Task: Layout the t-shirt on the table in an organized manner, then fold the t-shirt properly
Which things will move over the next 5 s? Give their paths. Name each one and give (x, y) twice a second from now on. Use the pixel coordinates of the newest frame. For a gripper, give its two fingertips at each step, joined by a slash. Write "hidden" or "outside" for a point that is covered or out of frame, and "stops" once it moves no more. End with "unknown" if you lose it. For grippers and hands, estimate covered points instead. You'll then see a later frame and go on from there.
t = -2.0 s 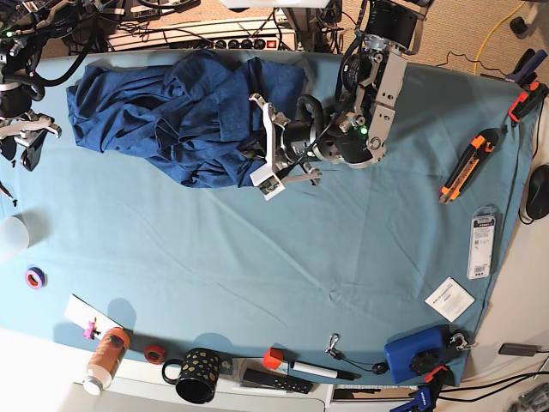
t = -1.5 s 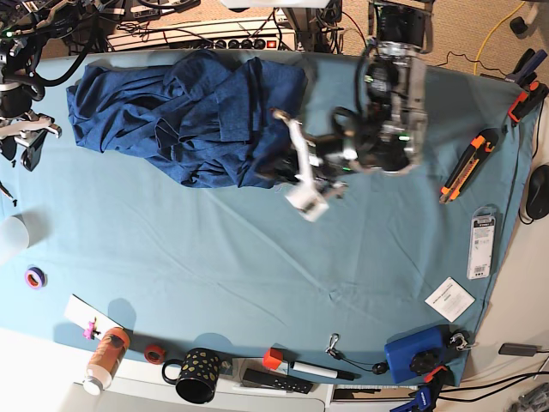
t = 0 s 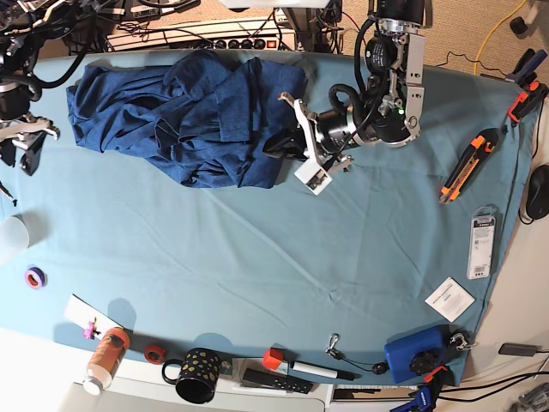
robot's left gripper: (269, 156)/(268, 156) (267, 148)/(267, 148) (244, 128)/(243, 127) (186, 67)/(186, 66) (221, 137)/(221, 137) (270, 143)/(270, 143) (271, 138)/(271, 138) (254, 124)/(254, 123) (197, 70)/(197, 69) (231, 121)/(231, 121) (248, 134)/(248, 134)
robot's right gripper: (40, 165)/(21, 157) (39, 169)/(19, 162) (40, 170)/(21, 163) (40, 170)/(21, 163) (40, 170)/(21, 163) (40, 170)/(21, 163) (45, 168)/(26, 161) (45, 168)/(26, 161) (44, 166)/(25, 159) (45, 167)/(26, 160) (161, 172)/(161, 172)

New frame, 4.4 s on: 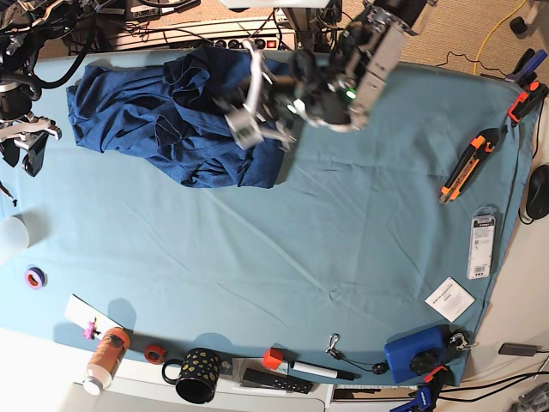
robot's left gripper: (216, 102)/(216, 101) (248, 134)/(248, 134) (248, 142)/(248, 142) (276, 176)/(275, 176) (272, 173)/(271, 173) (272, 173)/(271, 172) (271, 170)/(270, 170) (271, 167)/(271, 166) (281, 158)/(281, 158) stops
robot's right gripper: (44, 166)/(25, 159) (121, 174)/(119, 174) (240, 117)/(240, 117) (244, 120)/(243, 120) (204, 143)/(204, 143) (186, 202)/(186, 202) (231, 141)/(230, 141) (167, 206)/(166, 206) (138, 218)/(138, 218) (18, 135)/(1, 127) (40, 135)/(39, 128)

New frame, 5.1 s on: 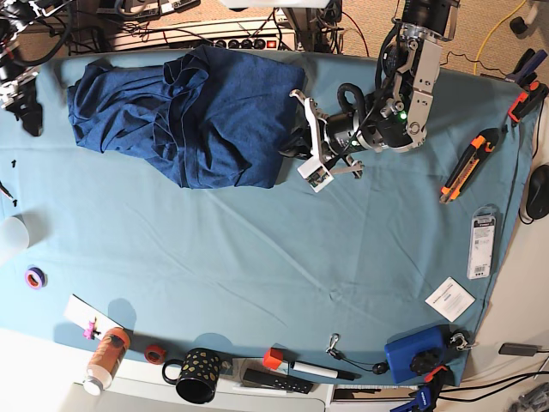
dark blue t-shirt: (192, 115) (192, 115) (192, 115) (203, 117) (213, 120) (224, 122) stops
robot's left gripper: (283, 155)/(283, 155) (282, 155)/(282, 155) (282, 155)/(282, 155) (299, 138)/(299, 138) (298, 134)/(297, 134) (297, 134)/(297, 134) (297, 133)/(297, 133) (294, 131)/(294, 131) (292, 133)/(292, 133) (266, 144)/(265, 144) (257, 144)/(245, 122)
robot's right gripper: (45, 131)/(45, 122) (97, 128)/(92, 120) (95, 128)/(94, 126) (101, 152)/(100, 152) (156, 159)/(154, 160) (248, 149)/(246, 150) (275, 142)/(268, 146) (281, 188)/(259, 202) (266, 92)/(245, 107) (247, 37)/(228, 53) (240, 34)/(220, 50)

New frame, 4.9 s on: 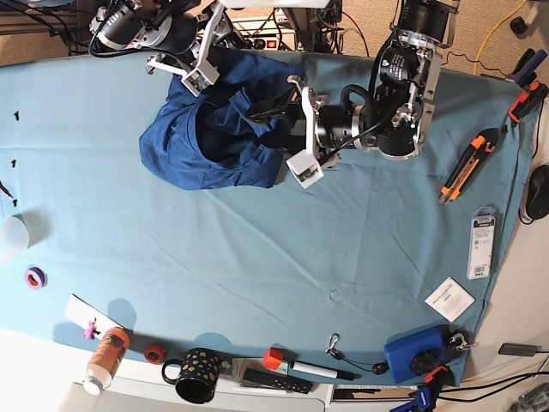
dark blue t-shirt: (224, 123) (224, 123) (224, 123) (226, 123) (226, 123) (226, 123) (226, 122) (232, 116) (235, 112) stops
robot's left gripper: (264, 144)/(251, 121) (231, 128)/(229, 123) (250, 139)/(249, 138) (269, 163)/(268, 162) (264, 161)/(264, 160) (261, 161)/(260, 160) (261, 161)/(260, 160) (259, 163)/(258, 162) (259, 178)/(258, 177) (253, 184)/(241, 167) (320, 232)/(296, 215)
robot's right gripper: (240, 34)/(221, 50) (236, 38)/(225, 46) (236, 38)/(225, 46) (240, 43)/(226, 54) (221, 83)/(195, 98) (210, 80)/(184, 94) (201, 76)/(200, 77) (235, 55)/(234, 56) (236, 40)/(235, 41) (266, 30)/(255, 43) (264, 71)/(247, 93)

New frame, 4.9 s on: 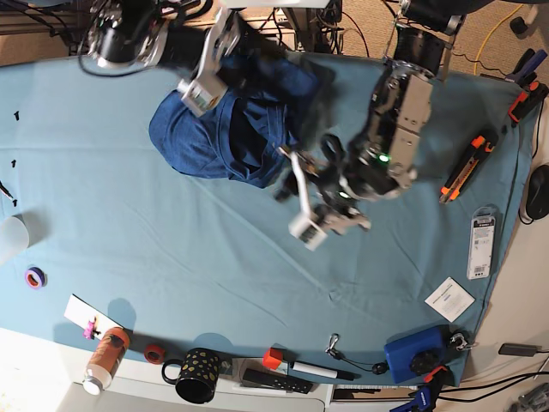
robot's left gripper: (297, 221)/(276, 202) (387, 219)/(363, 208) (381, 164)/(358, 154) (360, 126)/(340, 116) (343, 94)/(326, 83) (320, 90)/(302, 78) (268, 83)/(262, 78) (270, 92)/(268, 91) (271, 106)/(269, 104) stops
robot's right gripper: (282, 44)/(267, 67) (167, 145)/(142, 156) (165, 180)/(154, 181) (195, 166)/(187, 166) (194, 164)/(191, 164) (193, 165)/(191, 165) (192, 165)/(192, 165) (193, 166)/(193, 166) (203, 144)/(203, 144) (201, 134)/(194, 140) (186, 133)/(173, 141)

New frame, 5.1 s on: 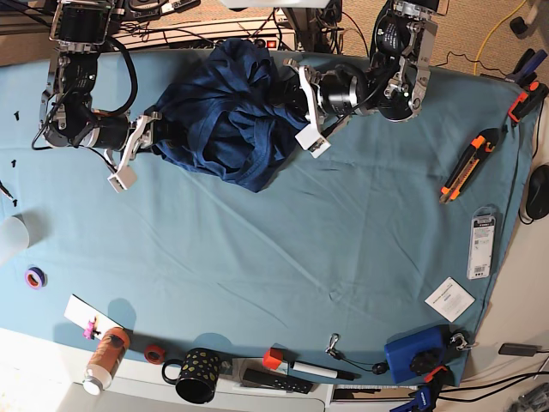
dark blue t-shirt: (232, 118) (241, 116) (224, 129) (178, 108) (136, 103) (121, 107) (126, 119) (132, 125) stops
robot's left gripper: (271, 106)/(269, 104) (271, 106)/(269, 105) (270, 115)/(268, 113) (230, 101)/(228, 99) (175, 118)/(174, 116) (162, 139)/(160, 136) (162, 170)/(160, 168) (171, 191)/(170, 189) (171, 190)/(170, 188) (185, 206)/(169, 181) (200, 237)/(179, 216)
robot's right gripper: (186, 131)/(173, 139) (211, 138)/(209, 139) (182, 157)/(180, 158) (132, 117)/(130, 117) (69, 112)/(67, 111) (77, 108)/(75, 107) (77, 126)/(75, 125) (80, 120)/(78, 118) (99, 112)/(97, 110) (72, 124)/(62, 116) (41, 147)/(30, 142)

